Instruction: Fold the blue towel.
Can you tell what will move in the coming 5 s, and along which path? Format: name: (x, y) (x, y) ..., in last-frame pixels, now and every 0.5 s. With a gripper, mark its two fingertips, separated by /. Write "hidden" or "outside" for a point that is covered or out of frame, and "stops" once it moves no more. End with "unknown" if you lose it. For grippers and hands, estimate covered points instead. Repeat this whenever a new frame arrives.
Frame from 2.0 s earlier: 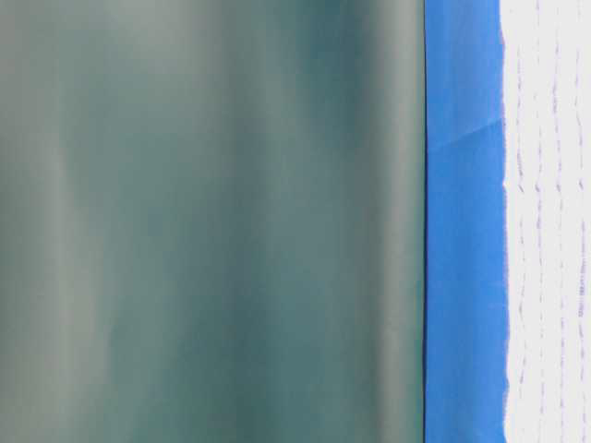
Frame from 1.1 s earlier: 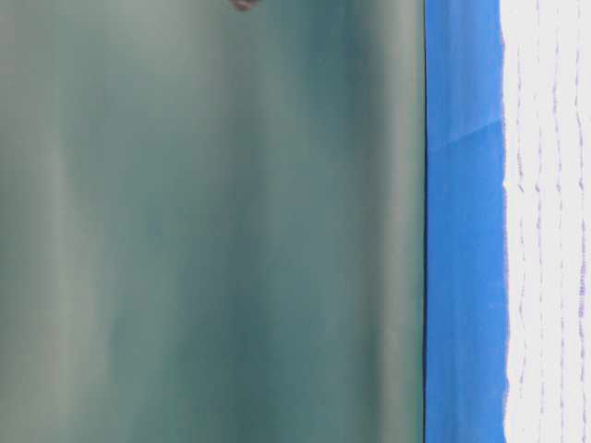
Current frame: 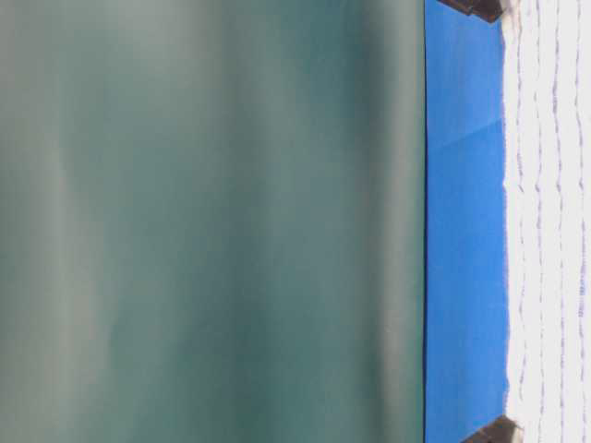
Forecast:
white towel with blue stripes: (549, 221) (547, 221) (546, 220) (536, 218) (524, 223) (576, 122) (584, 88) (589, 66) stops
left gripper: (506, 417)/(519, 427) (502, 418)/(514, 429) (499, 419)/(510, 430) (475, 420)/(486, 431) outside outside outside outside outside outside outside
right gripper: (492, 20)/(502, 12) (483, 23)/(493, 15) (475, 27)/(484, 18) (448, 23)/(458, 14) outside outside outside outside outside outside outside

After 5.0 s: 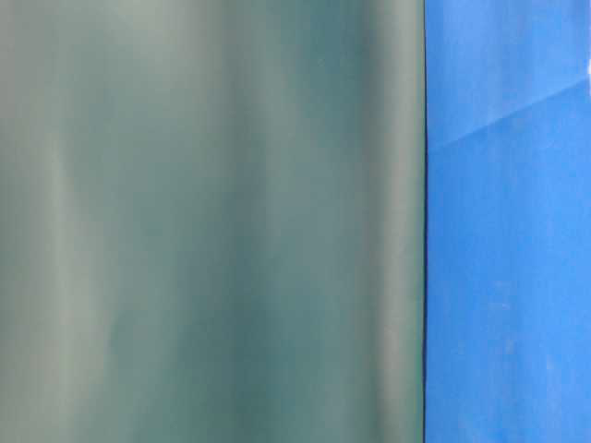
white towel with blue stripes: (589, 70) (588, 147) (538, 215) (508, 227) (495, 247) (483, 208) (484, 96) (503, 98) (517, 160) (526, 192) (530, 199)
left gripper: outside outside outside outside (416, 305)/(423, 317) (396, 196)/(403, 206) (394, 35)/(402, 37) (452, 41)/(460, 47) (510, 132)/(519, 142) (549, 183)/(556, 226) (478, 235)/(490, 275)
right gripper: outside outside outside (392, 9)/(400, 6) (367, 95)/(375, 90) (336, 170)/(344, 163) (326, 132)/(334, 127) (359, 170)/(367, 164) (396, 217)/(403, 210) (422, 241)/(430, 233) (409, 217)/(418, 211)

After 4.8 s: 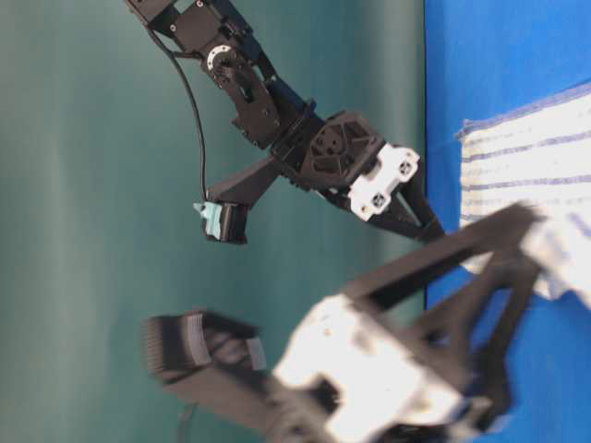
white towel with blue stripes: (531, 198) (529, 199) (529, 199) (529, 199) (529, 199) (529, 199) (528, 199) (527, 200) (522, 201) (525, 201) (543, 199)
left gripper: (534, 209)/(540, 258) (382, 280)/(404, 303) (369, 292)/(371, 314) (387, 280)/(387, 292) (406, 268)/(402, 271) (446, 252)/(445, 258) (467, 242)/(470, 252) (464, 243)/(468, 253) (452, 251)/(456, 259) (466, 257)/(471, 264) (531, 273)/(539, 281)
right gripper: (434, 245)/(444, 237) (367, 170)/(373, 166) (353, 89)/(361, 82) (376, 107)/(383, 101) (398, 125)/(406, 119) (447, 141)/(455, 133) (468, 149)/(476, 139) (462, 154)/(470, 145) (450, 152)/(458, 143) (462, 141)/(470, 132) (509, 119)/(518, 108)

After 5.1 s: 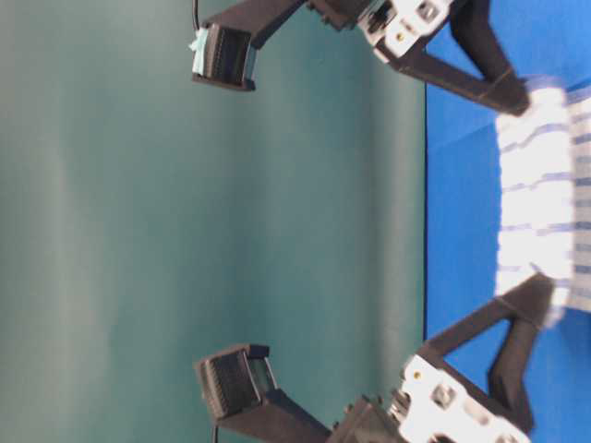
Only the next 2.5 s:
white towel with blue stripes: (547, 198) (556, 199) (566, 200) stops
left gripper: (545, 276)/(553, 284) (564, 292)/(569, 302) (583, 309)/(585, 320) outside outside outside
right gripper: (519, 114)/(528, 103) (549, 105)/(554, 93) (579, 96)/(580, 83) outside outside outside

